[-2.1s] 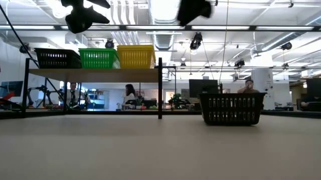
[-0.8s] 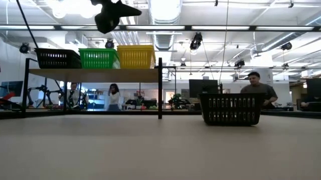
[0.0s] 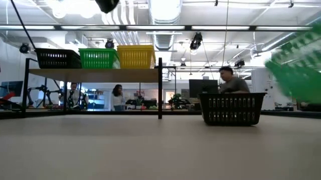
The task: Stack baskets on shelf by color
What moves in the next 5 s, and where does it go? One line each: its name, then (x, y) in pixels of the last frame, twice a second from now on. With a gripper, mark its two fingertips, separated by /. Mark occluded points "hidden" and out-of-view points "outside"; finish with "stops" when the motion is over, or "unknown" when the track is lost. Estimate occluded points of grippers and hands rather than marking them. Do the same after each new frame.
green plastic basket: (310, 66) (184, 35) (124, 28) (101, 32) (76, 37) (76, 26) (101, 10) (99, 30) (96, 51) (97, 56) (97, 57)
robot's left gripper: outside outside (113, 0)/outside (93, 12)/(88, 9) (75, 15)/(75, 15) outside outside (123, 35)/(123, 35) (118, 46)/(119, 46) (113, 36)/(123, 33) (137, 0)/outside
robot's right gripper: outside (211, 12)/(211, 12) (146, 33)/(146, 33) (126, 37)/(126, 37) (121, 37)/(119, 37) (150, 12)/(146, 15) (188, 33)/(187, 35) (198, 31)/(198, 32) (206, 32)/(206, 33) (209, 29)/(209, 30) (246, 33)/(246, 34)

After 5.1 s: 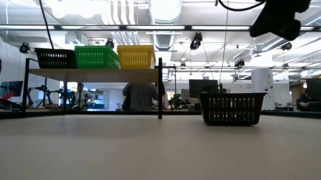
black plastic basket: (232, 109) (232, 109) (232, 109) (232, 109) (232, 109) (223, 91) (179, 40) (114, 7) (80, 17) (67, 26) (60, 35)
robot's left gripper: outside (211, 20)/(216, 7) (248, 70)/(254, 62) (247, 76)/(251, 72) (238, 86)/(241, 82) (231, 94)/(232, 94) outside outside (75, 6)/(75, 6) (59, 28)/(59, 28) (57, 38)/(57, 38)
robot's right gripper: (251, 30)/(251, 31) (270, 14)/(270, 16) outside/(295, 0) outside outside outside outside outside outside stops

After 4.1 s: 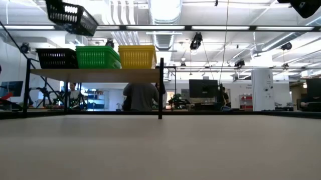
black plastic basket: (73, 19) (66, 28) (59, 37) (53, 44) (55, 47) stops
robot's left gripper: (71, 10)/(71, 10) (58, 31)/(58, 31) (57, 37)/(57, 37) (58, 33)/(56, 33) (64, 32)/(64, 32) (66, 19)/(66, 19) (59, 29)/(59, 29) (65, 27)/(65, 27) (61, 32)/(61, 32) (62, 24)/(67, 21) (57, 31)/(59, 30)

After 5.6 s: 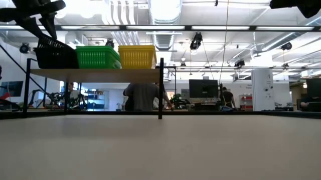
black plastic basket: (57, 50) (59, 51) (59, 52) (59, 52) (59, 54) (59, 57) stops
robot's left gripper: (56, 40)/(64, 39) (58, 40)/(63, 40) (55, 42)/(64, 42) (55, 38)/(65, 38) (57, 50)/(59, 50) (57, 45)/(66, 46) (79, 35)/(84, 33) (126, 1)/(126, 1) (138, 0)/outside outside outside
robot's right gripper: (272, 1)/(271, 2) (272, 1)/(271, 2) (272, 1)/(271, 2) (272, 1)/(272, 2) (272, 1)/(272, 3) (272, 1)/(272, 2) (275, 3)/(275, 3) (278, 2)/(278, 2) (280, 14)/(280, 14) (265, 39)/(265, 39) (262, 46)/(262, 46)

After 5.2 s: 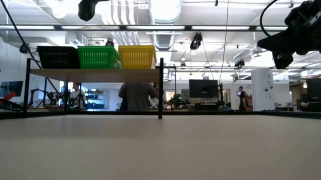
robot's left gripper: outside outside outside outside (75, 16)/(75, 16) (81, 25)/(81, 25) (82, 39)/(82, 39) stops
robot's right gripper: (259, 47)/(259, 48) (259, 57)/(259, 57) (256, 66)/(256, 66) (256, 66)/(256, 66) (256, 66)/(256, 66) (256, 66)/(256, 66) (256, 66)/(256, 66) (256, 66)/(256, 66) (256, 66)/(256, 66) (256, 58)/(256, 59) (256, 59)/(256, 59)

